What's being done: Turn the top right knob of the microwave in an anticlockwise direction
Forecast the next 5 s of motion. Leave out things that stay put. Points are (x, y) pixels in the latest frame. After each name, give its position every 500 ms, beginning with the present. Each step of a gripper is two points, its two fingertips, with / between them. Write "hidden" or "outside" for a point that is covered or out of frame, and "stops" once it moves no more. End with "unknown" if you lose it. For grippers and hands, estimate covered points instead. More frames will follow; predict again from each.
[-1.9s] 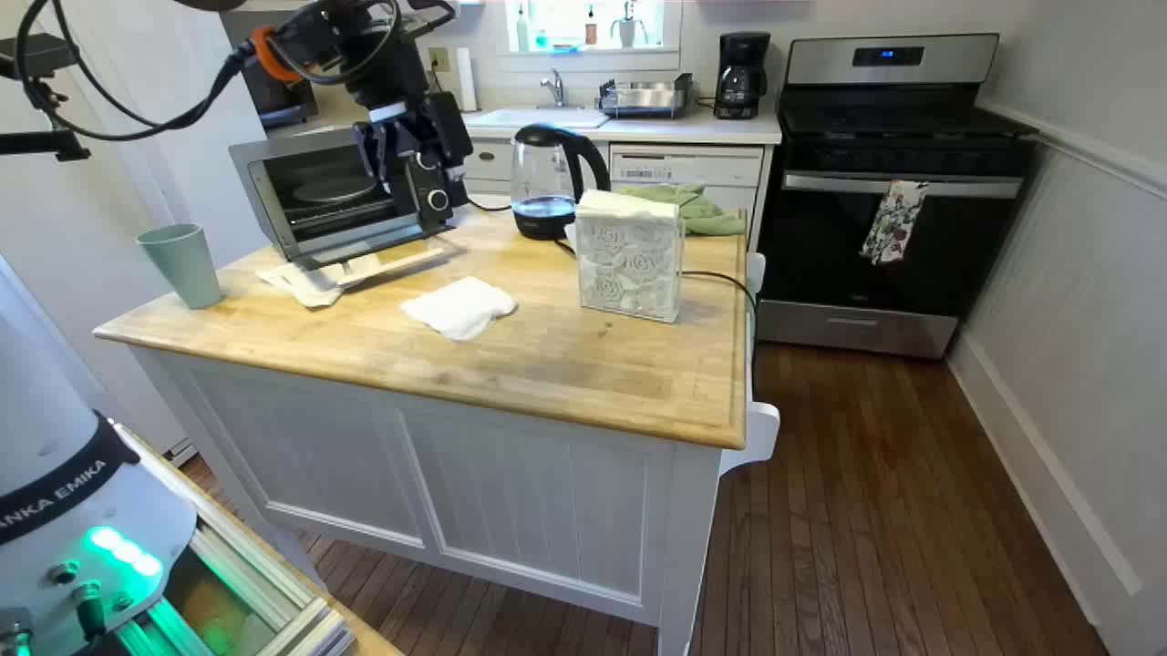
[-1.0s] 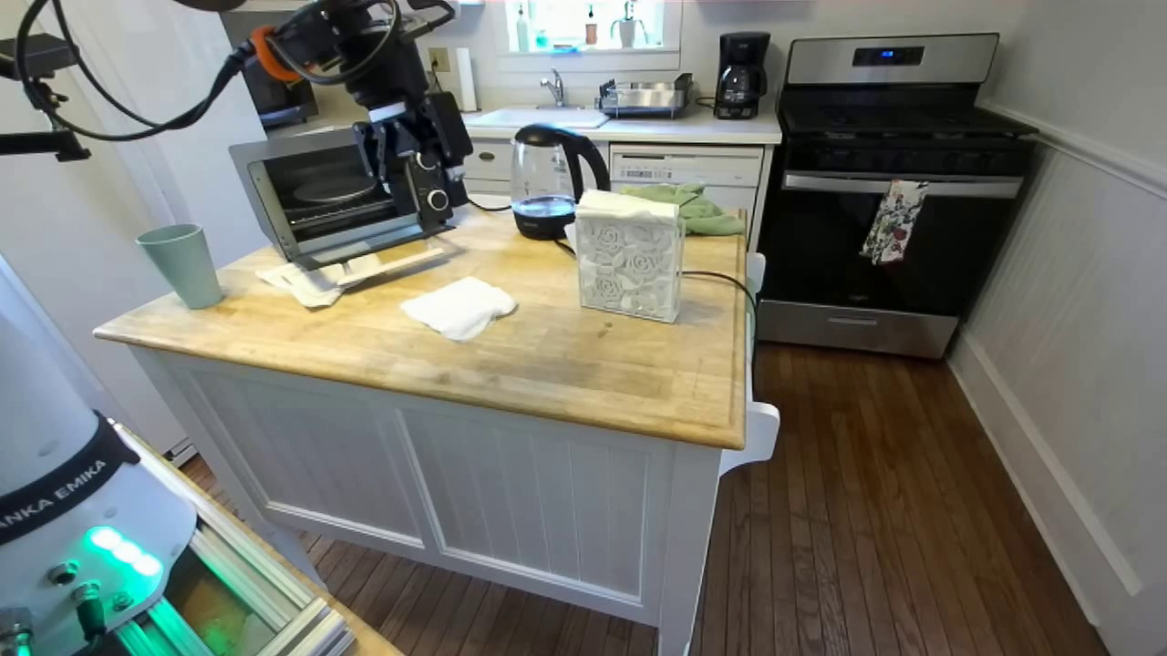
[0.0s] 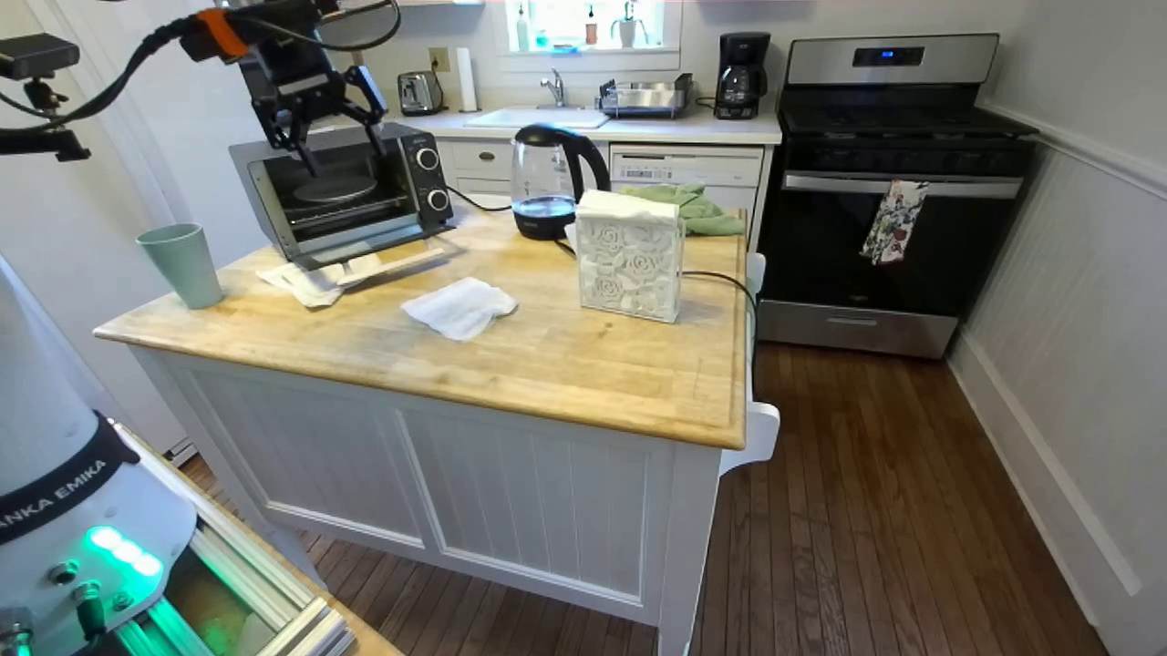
gripper: (382, 154)/(324, 173) (376, 117)/(321, 135) (398, 128)/(349, 136) (404, 130)/(356, 137) (419, 140)/(375, 147) (422, 149)/(383, 156) (436, 146)/(400, 155) (440, 152)/(405, 160) (440, 158)/(405, 165) (435, 153)/(399, 159) (425, 148)/(387, 151)

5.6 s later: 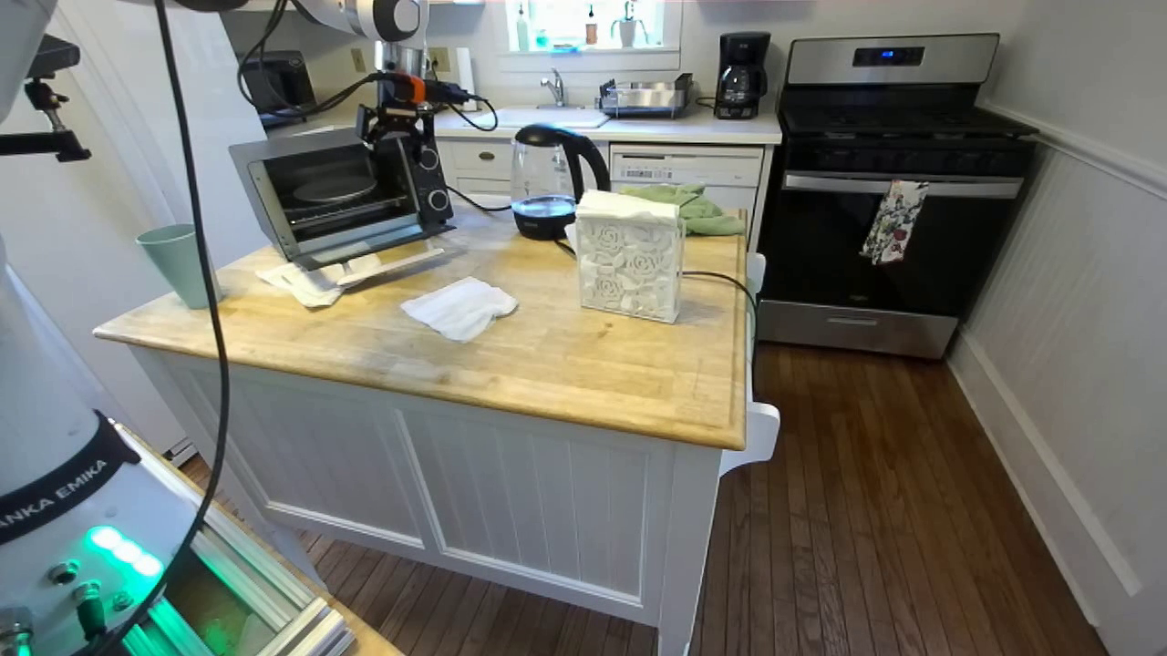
gripper: (417, 162)/(377, 162) (411, 141)/(370, 141) (438, 135)/(398, 141) (444, 150)/(406, 157) (447, 150)/(410, 159) (441, 157)/(404, 164) (439, 161)/(400, 167) (434, 150)/(395, 156) (423, 148)/(383, 151) (417, 160)/(376, 161) (412, 163)/(370, 163)

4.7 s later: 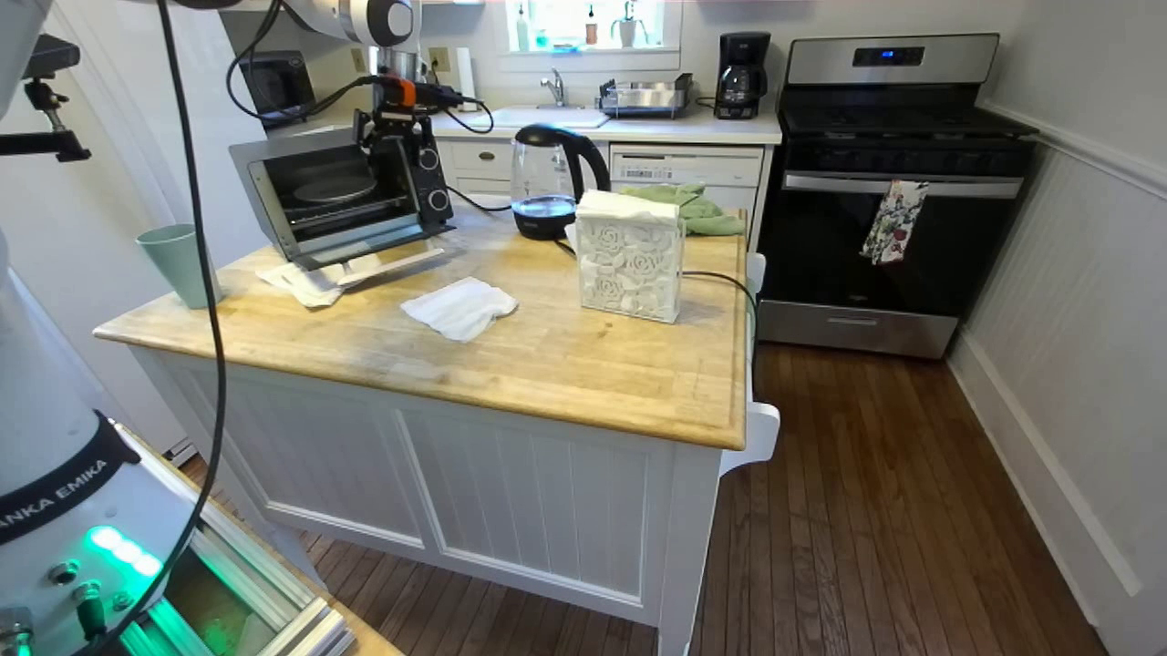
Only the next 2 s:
gripper: (416, 166)/(374, 166) (407, 154)/(364, 154) (414, 128)/(366, 127) (425, 110)/(374, 109) (420, 106)/(371, 105)

